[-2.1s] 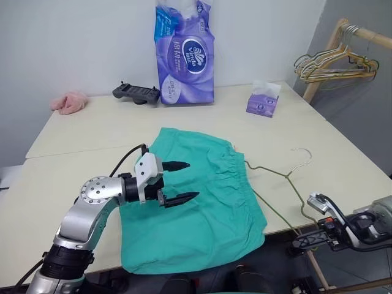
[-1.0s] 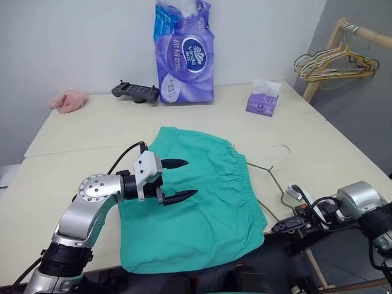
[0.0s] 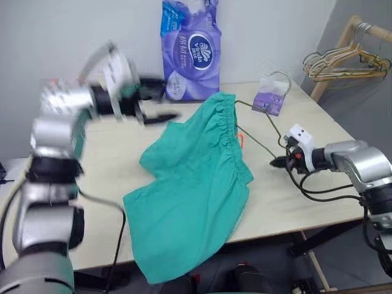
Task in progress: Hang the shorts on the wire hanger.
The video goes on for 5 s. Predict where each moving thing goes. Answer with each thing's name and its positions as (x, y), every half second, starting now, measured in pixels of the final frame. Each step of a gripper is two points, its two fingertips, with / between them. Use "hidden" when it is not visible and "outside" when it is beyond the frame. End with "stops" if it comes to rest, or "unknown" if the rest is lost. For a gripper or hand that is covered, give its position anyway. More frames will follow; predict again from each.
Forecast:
green shorts: (192, 189) (190, 189) (183, 187) (180, 184) (182, 182) stops
green wire hanger: (255, 119) (241, 112) (227, 106) (215, 103) (211, 105) (209, 111) (209, 111) (209, 109) (210, 102) (210, 96) (207, 96)
left gripper: (171, 83)/(181, 115) (182, 91)/(181, 121) (204, 96)/(200, 126) (201, 96)/(197, 111) (203, 94)/(200, 108) (202, 98)/(199, 112) (201, 97)/(198, 112) (199, 93)/(197, 110) (200, 91)/(198, 114) (201, 92)/(199, 118) (198, 99)/(196, 107)
right gripper: (269, 162)/(271, 164) (274, 127)/(274, 130) (262, 112)/(262, 115) (254, 110)/(254, 112) (252, 115)/(252, 118) (250, 118)/(246, 127) (249, 117)/(245, 127) (249, 115)/(246, 124) (247, 110)/(246, 113) (242, 104)/(242, 106) (241, 103)/(241, 106)

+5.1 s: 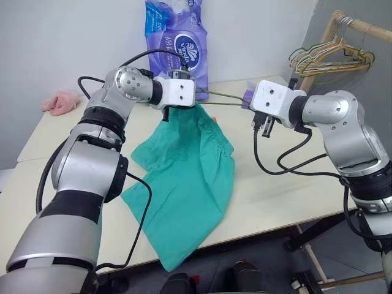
green shorts: (181, 179) (182, 179) (181, 182) (180, 186) (178, 186) (180, 186) (190, 184) (218, 181) (221, 182) stops
green wire hanger: (206, 96) (209, 97) (204, 100) (197, 102) (187, 101) (187, 102) (190, 113) (196, 143) (196, 142) (196, 141) (198, 138)
left gripper: (197, 100)/(196, 105) (199, 102)/(198, 106) (193, 109)/(193, 112) (187, 120)/(188, 123) (179, 121)/(180, 124) (178, 123)/(179, 125) (180, 133)/(180, 134) (183, 159)/(184, 161) (182, 153)/(182, 155) (180, 150)/(180, 152) (177, 141)/(177, 144)
right gripper: (241, 103)/(241, 106) (243, 103)/(243, 106) (245, 114)/(239, 138) (232, 158)/(231, 160) (216, 154)/(216, 157) (216, 155)/(216, 157) (233, 151)/(233, 153) (248, 141)/(249, 143) (248, 147)/(248, 149) stops

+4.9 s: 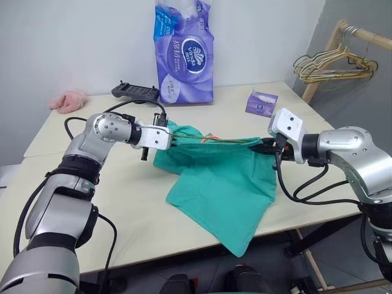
green shorts: (221, 182) (221, 181) (219, 179) (216, 176) stops
left gripper: (177, 143)/(177, 145) (176, 136)/(176, 139) stops
right gripper: (248, 146)/(249, 148) (249, 145)/(250, 147) (245, 141)/(246, 143) (237, 135)/(237, 137) (233, 126)/(231, 146) (233, 123)/(230, 150) (221, 128)/(222, 151) (221, 131)/(222, 147) (222, 135)/(222, 141) (222, 133)/(222, 140) (221, 130)/(221, 143)

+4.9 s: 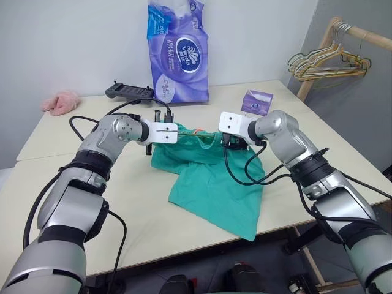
green shorts: (214, 176) (214, 176) (213, 174) (214, 173) (226, 176) (283, 156) (341, 156) (358, 167) (356, 169) (353, 175) (362, 184)
green wire hanger: (198, 135) (199, 135) (201, 132) (205, 131) (225, 135) (318, 117) hidden hidden hidden hidden hidden
left gripper: (174, 135)/(174, 137) (174, 134)/(174, 138) (176, 127)/(176, 140) (181, 115)/(183, 143) (187, 115)/(194, 142) (232, 116)/(243, 144) (302, 114)/(314, 148) (329, 113)/(339, 150) (328, 111)/(338, 148) (292, 110)/(305, 141) (234, 116)/(252, 141)
right gripper: (221, 129)/(221, 145) (223, 135)/(223, 139) (223, 135)/(223, 138) (229, 136)/(229, 139) (258, 149)/(258, 152) (323, 157)/(322, 160) outside outside outside (303, 113)/(282, 118) (276, 111)/(254, 116)

